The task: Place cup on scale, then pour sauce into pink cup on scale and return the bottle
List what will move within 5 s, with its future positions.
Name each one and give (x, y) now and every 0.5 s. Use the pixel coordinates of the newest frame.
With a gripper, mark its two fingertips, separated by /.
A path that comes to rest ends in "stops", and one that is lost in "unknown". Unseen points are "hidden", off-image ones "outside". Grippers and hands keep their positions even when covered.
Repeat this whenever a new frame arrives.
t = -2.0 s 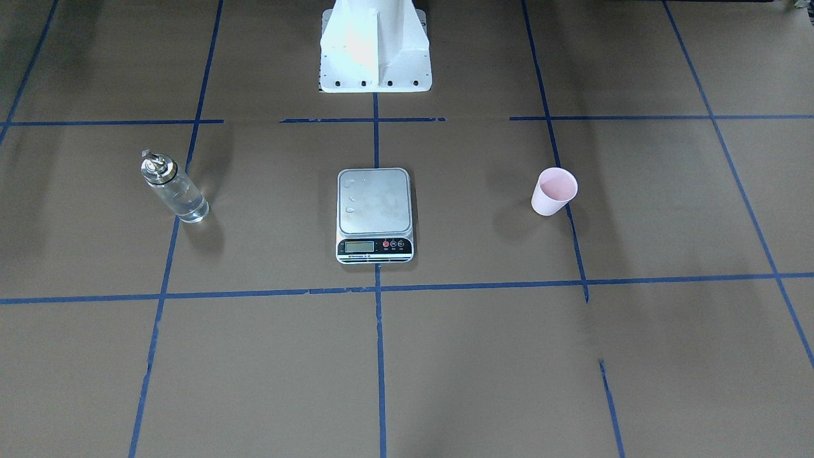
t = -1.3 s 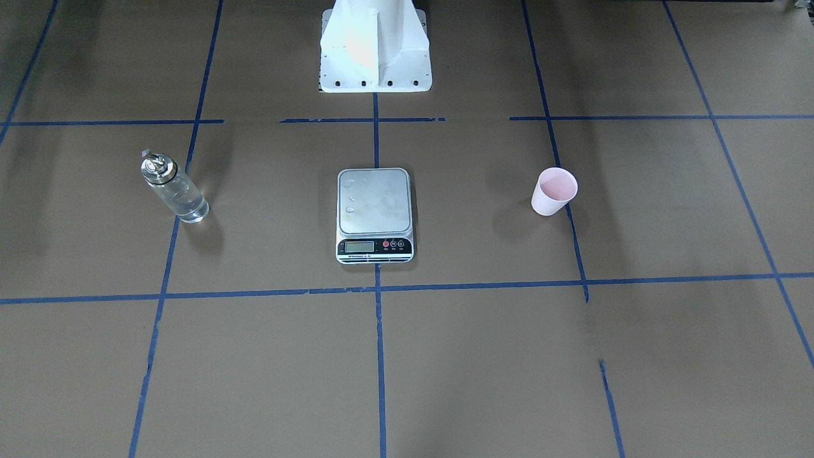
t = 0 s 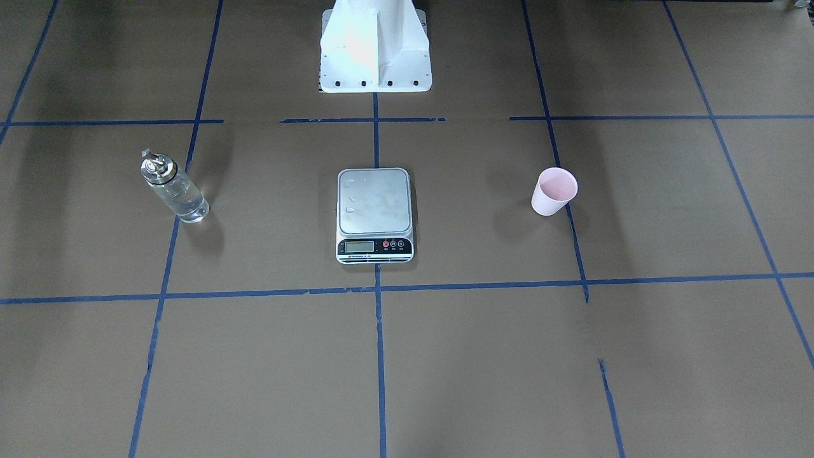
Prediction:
pink cup: (553, 191) (553, 191) (553, 191) (553, 191) (553, 191) (553, 190) (548, 187) (519, 182) (450, 177) (401, 177) (388, 189)
robot's left gripper: outside (790, 172)/(747, 142) (665, 172)/(626, 152) (624, 178)/(594, 172) (588, 175)/(563, 171) (579, 175)/(557, 172) (567, 175)/(566, 175) (549, 166)/(548, 166) (470, 157)/(469, 157) (408, 162)/(406, 162) (402, 173)/(401, 173)

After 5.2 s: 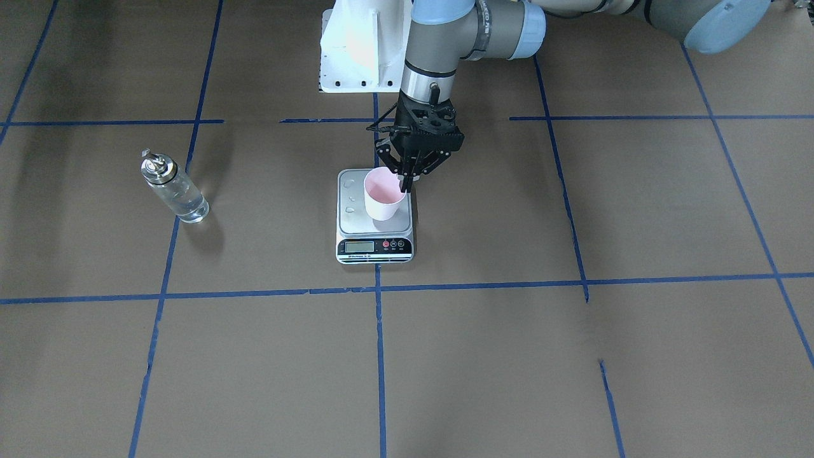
robot's left gripper: (401, 172)/(399, 172) (394, 171)/(391, 171) (402, 171)/(381, 170) (426, 146)/(377, 137) (540, 134)/(487, 116) (751, 159)/(690, 144) outside outside outside stops
robot's right gripper: outside outside outside outside outside (26, 163)/outside (112, 123)/(60, 139) (146, 96)/(91, 100) (168, 102)/(115, 104) (192, 134)/(142, 136) (207, 171)/(160, 173)

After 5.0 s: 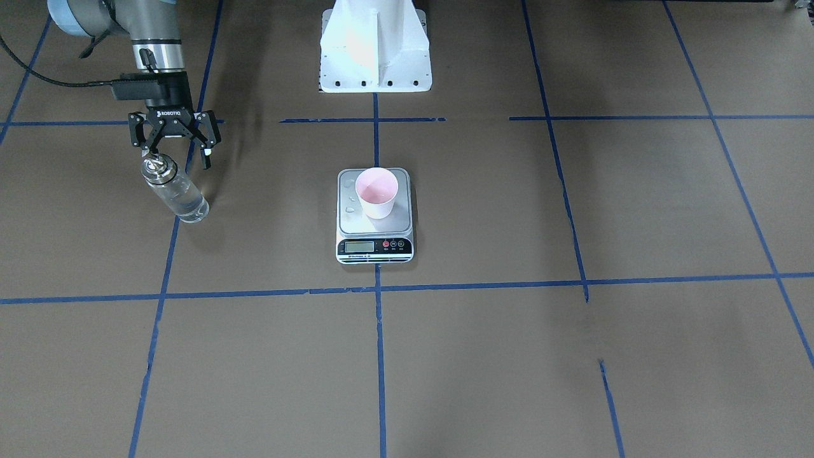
clear bottle with metal spout: (175, 188) (175, 188) (175, 188) (174, 189) (172, 190) (172, 191) (173, 191) (176, 193) (172, 196) (180, 204) (206, 205)
robot's right gripper: (207, 172)/(161, 174) (206, 180)/(160, 181) (209, 185)/(161, 186) (197, 194)/(148, 194) (192, 197)/(142, 197) (197, 198)/(148, 198) (200, 200)/(155, 200) (198, 199)/(161, 202) (195, 206)/(154, 209) (203, 214)/(160, 220) (235, 218)/(194, 223)

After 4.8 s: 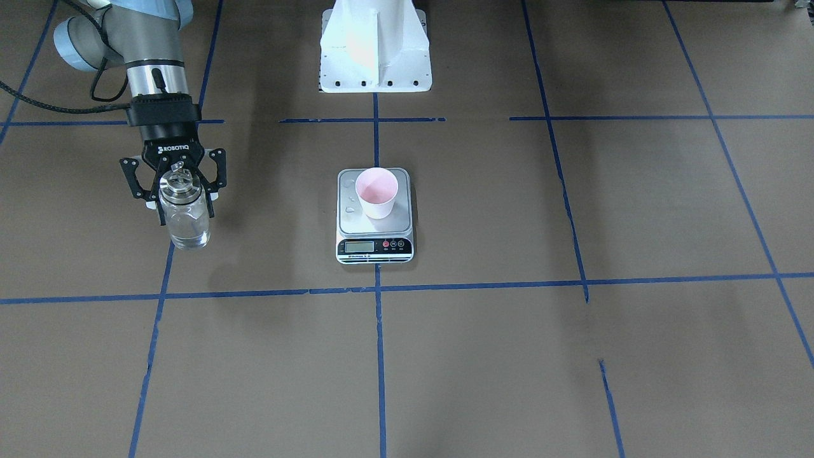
clear bottle with metal spout: (184, 207) (229, 202) (264, 199) (275, 202) (287, 205) (293, 208) (290, 209) (288, 210) (286, 209) stops
robot's right gripper: (214, 216)/(171, 223) (265, 214)/(227, 215) (285, 206)/(255, 200) (288, 202)/(263, 194) (309, 210)/(290, 199) (308, 220)/(293, 207) (304, 222)/(291, 205) (301, 221)/(292, 201) (294, 221)/(287, 199) stops

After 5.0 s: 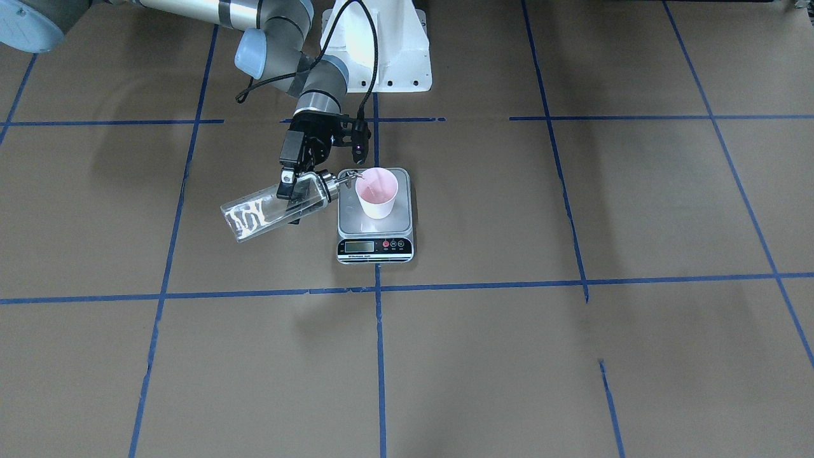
clear bottle with metal spout: (281, 206) (281, 205) (280, 204) (281, 203) (285, 201) (288, 200) (297, 179) (307, 155) (292, 149) (254, 162) (216, 175)
robot's right gripper: (296, 218)/(290, 194) (296, 216)/(290, 192) (295, 216)/(290, 190) (295, 215)/(290, 190) (296, 214)/(290, 189) (305, 210)/(294, 188) (321, 194)/(302, 181) (333, 158)/(302, 154) (336, 129)/(298, 133) (275, 151)/(237, 158) (233, 181)/(197, 188)

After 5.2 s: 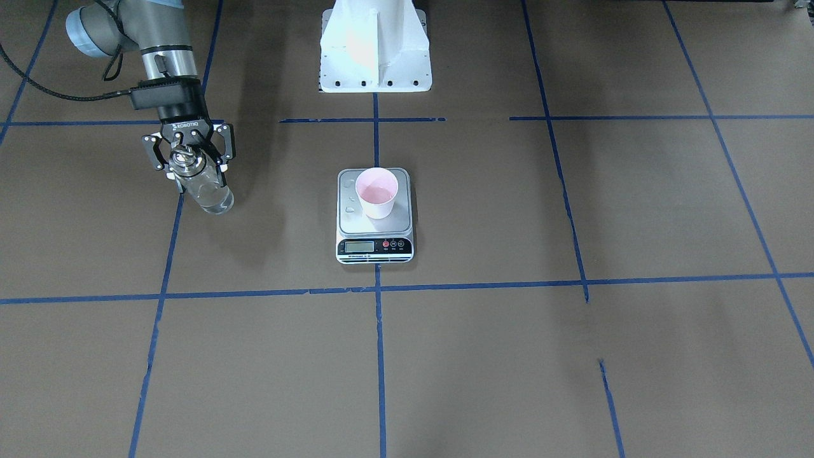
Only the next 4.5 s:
clear bottle with metal spout: (202, 179) (185, 185) (172, 189) (175, 190) (181, 190) stops
robot's right gripper: (224, 187)/(188, 193) (196, 194)/(160, 199) (192, 198)/(156, 202) (195, 199)/(159, 203) (199, 199)/(162, 203) (206, 196)/(158, 202) (212, 194)/(162, 200) (223, 181)/(177, 189) (210, 160)/(164, 169) (167, 162)/(117, 173)

